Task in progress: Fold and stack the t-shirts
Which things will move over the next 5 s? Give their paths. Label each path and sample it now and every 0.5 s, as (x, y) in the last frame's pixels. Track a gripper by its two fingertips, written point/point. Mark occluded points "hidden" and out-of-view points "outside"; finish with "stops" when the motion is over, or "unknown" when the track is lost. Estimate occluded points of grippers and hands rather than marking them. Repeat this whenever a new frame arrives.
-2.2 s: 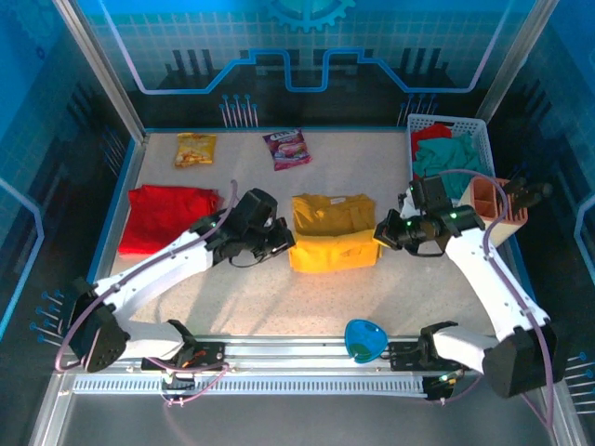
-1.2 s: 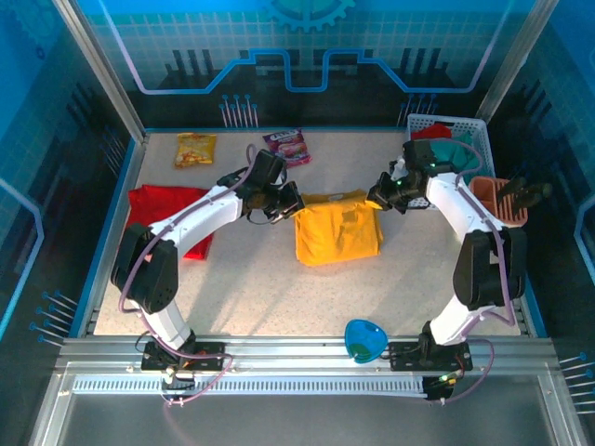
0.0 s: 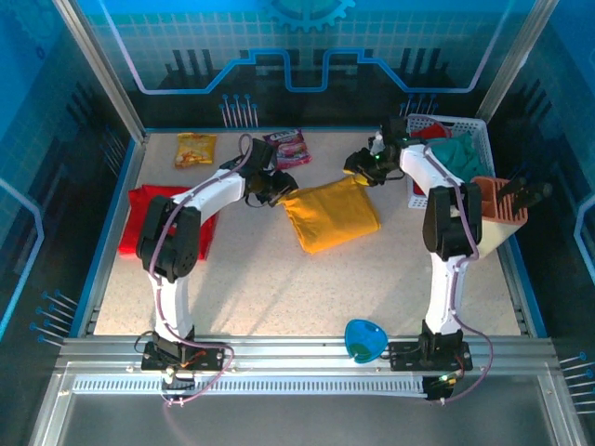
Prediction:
yellow t-shirt: (332, 215) (332, 215) (332, 215) (320, 213) (315, 212) (312, 211) (310, 211) (310, 211) (308, 213) (289, 218) (260, 220)
robot's left gripper: (284, 198)/(294, 191) (277, 201)/(289, 192) (317, 201)/(326, 192) (304, 205)/(312, 196) (286, 202)/(299, 194) (264, 221)/(281, 212) (266, 227)/(281, 217) (272, 224)/(280, 218) (279, 220)/(280, 219) (252, 219)/(253, 219) (228, 214)/(229, 214)
robot's right gripper: (345, 172)/(355, 179) (344, 176)/(362, 186) (327, 175)/(339, 190) (330, 179)/(343, 193) (342, 192)/(357, 206) (345, 188)/(362, 200) (351, 194)/(367, 207) (352, 196)/(368, 209) (355, 201)/(369, 214) stops

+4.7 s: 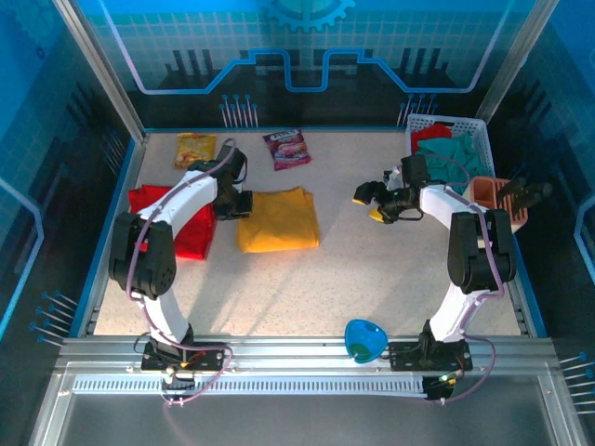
yellow t-shirt: (276, 220) (249, 220) (224, 212) (200, 206) (187, 206) (180, 212) (178, 215) (177, 218) (175, 221) (171, 218) (169, 218)
robot's left gripper: (243, 217)/(243, 217) (222, 206)/(222, 206) (200, 189)/(200, 190) (187, 187)/(188, 187) (174, 189)/(175, 189) (161, 195)/(161, 195) (151, 191)/(152, 191) (145, 199)/(145, 200) (137, 200)/(145, 202) (128, 202)/(163, 205) (182, 199)/(216, 202)
robot's right gripper: (354, 200)/(368, 213) (354, 200)/(369, 213) (354, 202)/(368, 215) (351, 205)/(366, 218) (350, 206)/(365, 219) (349, 206)/(364, 219) (348, 208)/(363, 221) (347, 211)/(361, 224) (347, 212)/(360, 225) (346, 213)/(360, 226) (358, 199)/(385, 206)

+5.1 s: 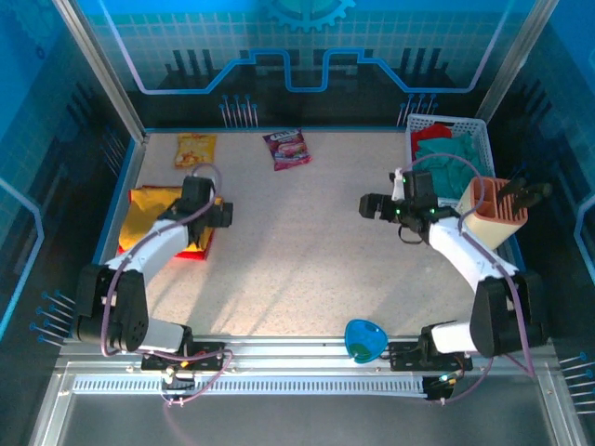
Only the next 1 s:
robot's right gripper: (365, 204)/(394, 208) (373, 217)/(404, 208) (386, 211)/(417, 207)

